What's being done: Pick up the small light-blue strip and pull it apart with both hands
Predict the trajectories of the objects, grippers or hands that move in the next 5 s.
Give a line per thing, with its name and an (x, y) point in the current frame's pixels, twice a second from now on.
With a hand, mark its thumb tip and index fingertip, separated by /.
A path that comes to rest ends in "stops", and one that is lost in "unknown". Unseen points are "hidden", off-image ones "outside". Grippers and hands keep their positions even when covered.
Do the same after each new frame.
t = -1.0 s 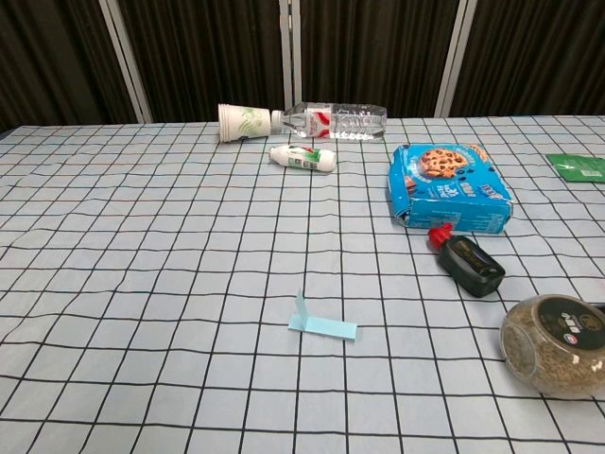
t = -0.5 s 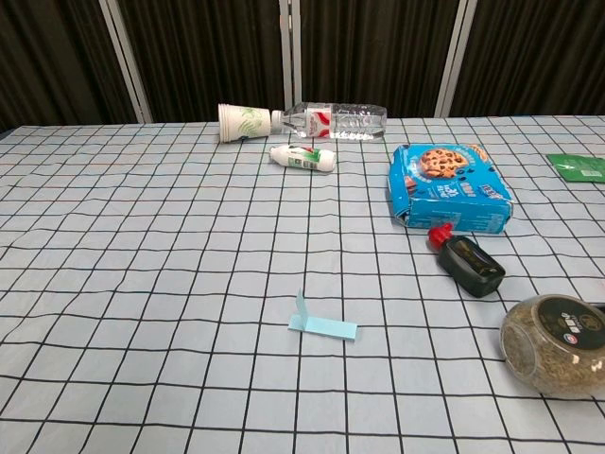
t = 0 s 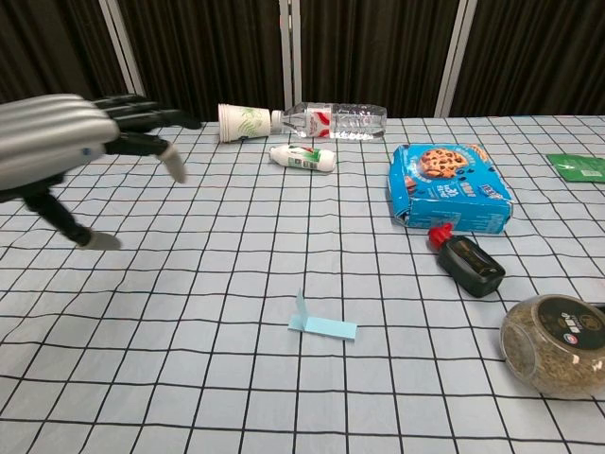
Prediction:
light-blue paper strip: (320, 322) (320, 322) (320, 322) (320, 322) (320, 316) (316, 275) (316, 177) (342, 77) (351, 64) (354, 74) (356, 77)
pink and blue sticky-note pad: (322, 328) (322, 328) (322, 328) (322, 328) (322, 323) (320, 285) (319, 191) (345, 97) (348, 88) (351, 97) (356, 101)
left robot hand: (119, 244)/(181, 181) (282, 282)/(314, 267) (295, 300)/(318, 291) (294, 301)/(308, 296) (298, 297)/(301, 297) (296, 253)/(299, 252) (298, 152)/(301, 148) (327, 47)/(330, 40) (340, 26)/(342, 20) (344, 34)/(346, 28) (348, 38)/(349, 32)
right robot hand: outside outside outside outside outside outside outside (486, 192)/(449, 143) (400, 173)/(383, 131) (385, 146)/(377, 110) (379, 130)/(376, 100)

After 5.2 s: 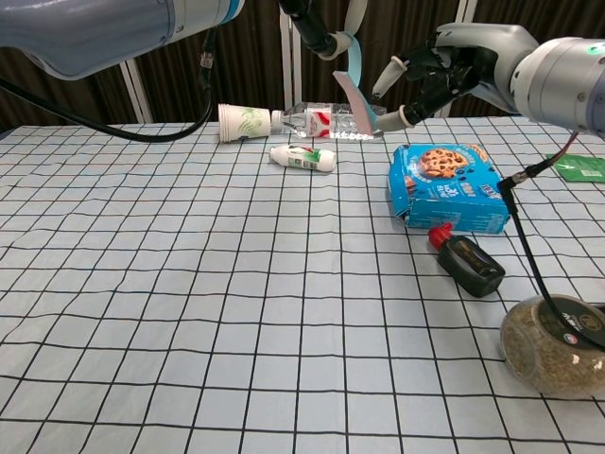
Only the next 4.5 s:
light-blue paper strip: (357, 78) (358, 78) (366, 78) (371, 78) (376, 77) (381, 76) (381, 79) (371, 52) (326, 25) (189, 200)
pink and blue sticky-note pad: (357, 103) (357, 101) (365, 104) (368, 103) (372, 102) (377, 102) (382, 109) (409, 124) (451, 145) (411, 236)
left robot hand: (349, 40)/(350, 34) (352, 40)/(352, 34) (359, 41)/(359, 35) (365, 41)/(365, 35) (371, 40)/(371, 35) (377, 41)/(377, 35) (376, 48)/(376, 40) (358, 30)/(360, 26) (303, 18)/(304, 13) (178, 147)/(212, 65)
right robot hand: (376, 123)/(375, 96) (382, 121)/(385, 101) (381, 121)/(386, 103) (379, 121)/(384, 103) (378, 120)/(382, 103) (380, 119)/(385, 102) (383, 122)/(389, 106) (408, 137)/(412, 124) (449, 156)/(452, 142) (466, 208)/(445, 130)

